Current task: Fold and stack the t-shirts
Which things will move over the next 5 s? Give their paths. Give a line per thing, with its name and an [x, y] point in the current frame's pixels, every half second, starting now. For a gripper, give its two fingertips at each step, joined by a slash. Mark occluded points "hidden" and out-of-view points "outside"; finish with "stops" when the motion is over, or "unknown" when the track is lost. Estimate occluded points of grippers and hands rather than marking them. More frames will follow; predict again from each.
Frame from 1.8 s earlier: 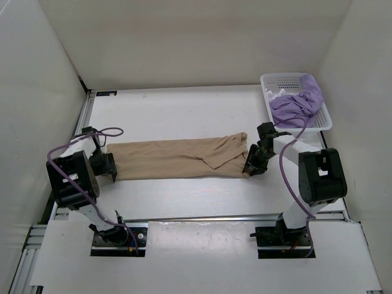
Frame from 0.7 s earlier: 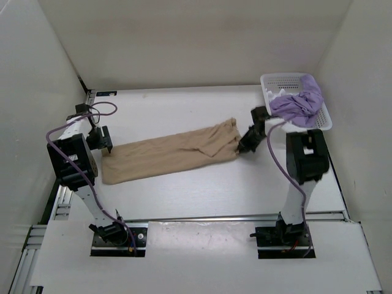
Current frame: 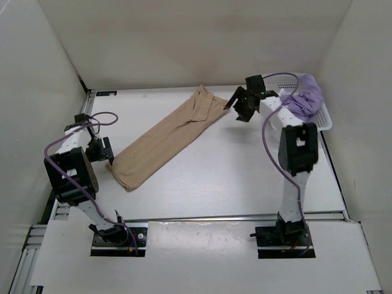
robot's left gripper: [93, 169]/[110, 164] [77, 175]/[95, 166] [75, 178]/[94, 168] [71, 178]/[90, 168] [72, 178]/[90, 167] [85, 168]/[104, 159] [104, 160]/[122, 155] [103, 163]/[121, 159] [107, 171]/[125, 167] [115, 179]/[132, 176] [96, 174]/[114, 168]
robot's right gripper: [224, 109]/[236, 118] [177, 163]/[188, 173] [131, 173]/[140, 183] [131, 180]/[139, 191] [125, 176]/[131, 185] [136, 179]/[144, 186] [211, 111]/[222, 118] [219, 111]/[228, 117] [216, 104]/[216, 104] [216, 99]/[228, 111] [186, 149]/[204, 154]

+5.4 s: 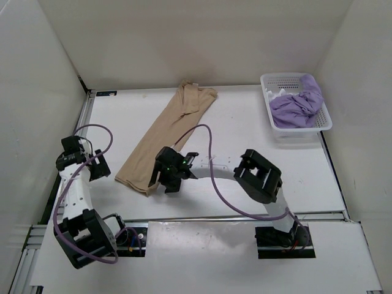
tan t-shirt: [167, 137] [173, 139] [183, 145] [197, 153] [197, 153] [197, 153] [197, 153] [197, 153] [195, 144] [194, 132] [194, 130]
robot's left gripper: [86, 183]/[106, 175] [85, 187]/[105, 178] [97, 182]/[118, 177] [155, 182]/[169, 195] [177, 192]/[185, 207] [180, 173]/[188, 181] [172, 204]/[179, 210] [179, 209]/[180, 210] [180, 191]/[180, 191] [172, 147]/[172, 147] [173, 135]/[177, 135]
robot's right gripper: [150, 185]/[165, 190] [150, 192]/[150, 192] [205, 199]/[205, 199] [216, 203]/[224, 203] [217, 205]/[224, 205] [218, 207]/[225, 209] [217, 210]/[225, 211] [216, 209]/[221, 210] [210, 187]/[210, 187] [209, 144]/[209, 144] [208, 134]/[210, 135]

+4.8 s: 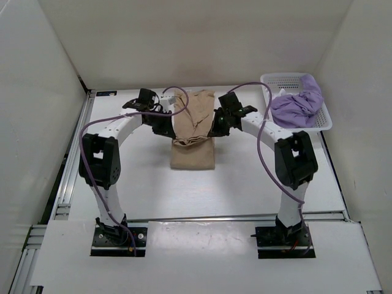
tan t-shirt: [194, 130] [194, 130] [194, 130] [194, 130] [194, 130] [194, 130] [194, 130] [193, 133] [192, 153] [194, 167] [194, 166]
robot's left gripper: [175, 137]/[175, 137] [164, 127]/[173, 128] [165, 146]/[176, 148] [169, 161]/[179, 163] [172, 164]/[178, 165] [169, 170]/[177, 171] [174, 169]/[175, 169] [172, 168]/[172, 168] [160, 182]/[160, 182] [167, 164]/[167, 164] [171, 148]/[171, 148]
robot's right gripper: [209, 136]/[209, 136] [211, 126]/[217, 130] [209, 152]/[218, 155] [209, 166]/[218, 169] [208, 164]/[215, 167] [208, 164]/[214, 166] [210, 165]/[212, 166] [212, 167]/[212, 167] [211, 183]/[211, 183] [216, 180]/[216, 180] [218, 156]/[218, 156]

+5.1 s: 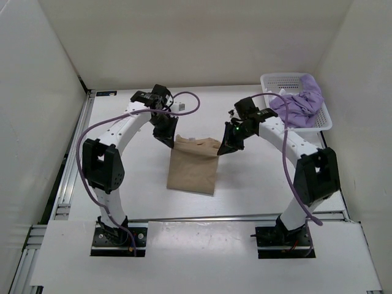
tan t-shirt: [194, 166] [192, 159] [192, 159] [192, 159] [186, 155] [155, 132] [125, 112] [111, 107] [108, 105] stops
robot's left gripper: [172, 147]/[172, 147] [167, 133]/[177, 134] [160, 135]/[172, 137] [164, 156]/[177, 158] [177, 161]/[177, 161] [138, 128]/[138, 128] [112, 115]/[112, 115] [97, 109]/[97, 109] [82, 106]/[96, 102] [85, 93]/[103, 89] [105, 109]/[125, 108]
robot's right gripper: [218, 154]/[218, 154] [217, 135]/[222, 138] [213, 143]/[213, 143] [214, 154]/[214, 154] [218, 139]/[219, 139] [239, 130]/[240, 130] [243, 127]/[244, 127] [242, 129]/[243, 129] [242, 125]/[247, 126] [283, 95]/[296, 103] [291, 109]/[291, 109]

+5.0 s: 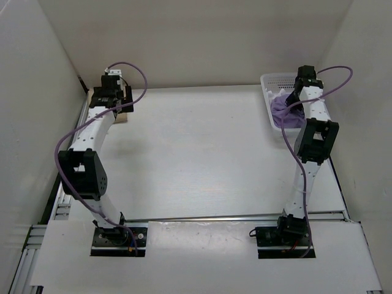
purple t-shirt: [296, 107] [288, 78] [208, 136] [183, 167] [178, 175] [177, 171] [168, 141] [175, 144] [185, 156] [187, 159] [179, 153]
robot's left gripper: [106, 109]/[125, 107] [103, 124]/[123, 123] [102, 127]/[123, 126] [121, 176]/[140, 179] [123, 189]/[141, 194] [136, 186]/[136, 186] [143, 92]/[143, 92] [213, 174]/[224, 185] [153, 161]/[168, 167] [141, 169]/[158, 172] [141, 169]/[157, 172]
robot's right gripper: [291, 109]/[291, 109] [294, 58]/[294, 58] [231, 92]/[242, 95] [224, 160]/[239, 163] [223, 160]/[240, 164] [223, 155]/[239, 159] [234, 135]/[250, 142] [260, 141]/[275, 151] [225, 174]/[242, 176] [224, 188]/[242, 190] [208, 151]/[208, 151]

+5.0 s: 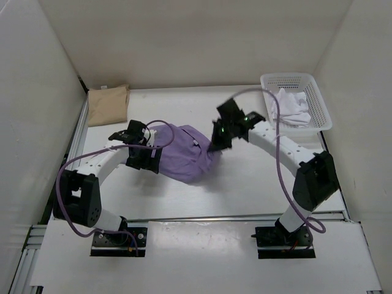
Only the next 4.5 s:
purple t-shirt: [178, 153] [182, 104] [192, 118] [203, 133] [202, 142] [198, 145] [200, 144] [203, 143] [203, 138] [197, 128]
robot's left gripper: [141, 169]/[157, 172] [124, 140]/[143, 140] [155, 147]/[171, 152] [176, 149]/[186, 152] [141, 132]/[157, 134] [156, 135]/[172, 141] [172, 149]/[187, 157] [174, 145]/[174, 145] [136, 83]/[136, 83] [130, 83]/[130, 83]
robot's right gripper: [208, 151]/[208, 151] [188, 44]/[188, 44] [190, 56]/[190, 56] [213, 77]/[213, 77] [236, 105]/[236, 105] [240, 118]/[240, 118] [248, 117]/[248, 117] [251, 118]/[251, 118] [246, 69]/[246, 69] [255, 96]/[255, 96]

